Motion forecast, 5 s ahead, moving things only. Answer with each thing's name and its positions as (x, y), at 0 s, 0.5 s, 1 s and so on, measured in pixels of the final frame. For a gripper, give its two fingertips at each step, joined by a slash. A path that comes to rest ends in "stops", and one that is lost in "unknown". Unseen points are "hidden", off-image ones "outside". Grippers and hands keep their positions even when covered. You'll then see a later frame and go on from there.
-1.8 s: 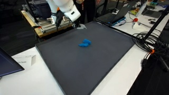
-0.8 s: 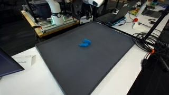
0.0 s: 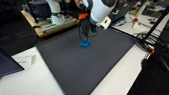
white dough scraper: (91, 27) (90, 30) (89, 30) (87, 29) (84, 26) (84, 23) (84, 21) (86, 23) (90, 25) (88, 30) (85, 32)
gripper: (90, 29)/(90, 28) (89, 32)/(89, 32) (89, 31)/(89, 30) (89, 29)/(89, 29) (85, 27)/(85, 27) (84, 22)/(84, 22) (84, 21)/(84, 20) (86, 21)/(86, 21) (89, 23)/(90, 23) (89, 28)/(90, 28) (85, 30)/(85, 30)

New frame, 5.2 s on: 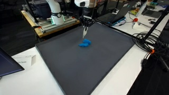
white dough scraper: (85, 32) (88, 34) (87, 37) (86, 38) (86, 39) (86, 41) (85, 41) stops
gripper: (85, 30)/(86, 30) (87, 32)/(88, 33) (88, 36)/(88, 36) (86, 37)/(86, 37) (86, 38)/(87, 39) (86, 39)/(86, 39) (86, 40)/(86, 40) stops

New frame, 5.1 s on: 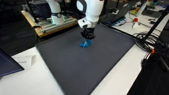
white dough scraper: (85, 43) (85, 43) (85, 43) (85, 42) (84, 42) (82, 41) (81, 38) (84, 34) (89, 32) (91, 31) (94, 27)
gripper: (86, 41)/(86, 42) (86, 41)/(86, 42) (86, 41)/(86, 41) (85, 41)/(86, 41) (84, 41)/(84, 41) (82, 39)/(82, 39) (80, 36)/(80, 37) (84, 33)/(84, 33) (88, 31)/(88, 31) (91, 30)/(92, 30) (94, 26)/(94, 26)

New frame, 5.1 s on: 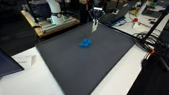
white dough scraper: (95, 26) (95, 31) (96, 36) (97, 38) (97, 40) (95, 40) (92, 38) (91, 38) (89, 38) (90, 39) (90, 40)
gripper: (95, 25)/(95, 25) (96, 28)/(97, 29) (96, 35)/(97, 36) (97, 37)/(97, 37) (97, 39)/(97, 40) (95, 38)/(96, 38) (93, 37)/(94, 37) (91, 37)/(91, 37) (90, 36)/(90, 37) (90, 37)/(90, 37) (92, 38)/(92, 38)

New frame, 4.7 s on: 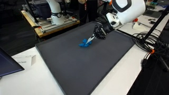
white dough scraper: (90, 39) (90, 40) (89, 41) (89, 40) (88, 38) (88, 36) (90, 34) (93, 34) (93, 35) (92, 37) (91, 38)
gripper: (91, 38)/(92, 38) (91, 38)/(92, 39) (89, 39)/(90, 40) (89, 39)/(89, 39) (87, 36)/(87, 36) (87, 34)/(87, 34) (88, 33)/(88, 33) (92, 33)/(92, 33) (93, 34)/(93, 34) (92, 36)/(92, 36) (89, 38)/(90, 37)

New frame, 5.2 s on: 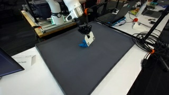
white dough scraper: (90, 39) (88, 40) (85, 39) (82, 38) (79, 37) (78, 33) (79, 30) (81, 26) (82, 25) (82, 26) (84, 31)
gripper: (88, 38)/(89, 38) (86, 39)/(87, 39) (83, 40)/(83, 40) (80, 39)/(81, 39) (78, 35)/(79, 35) (77, 32)/(77, 32) (79, 26)/(80, 26) (80, 24)/(81, 24) (81, 23)/(82, 23) (82, 25)/(82, 25) (84, 30)/(84, 30)

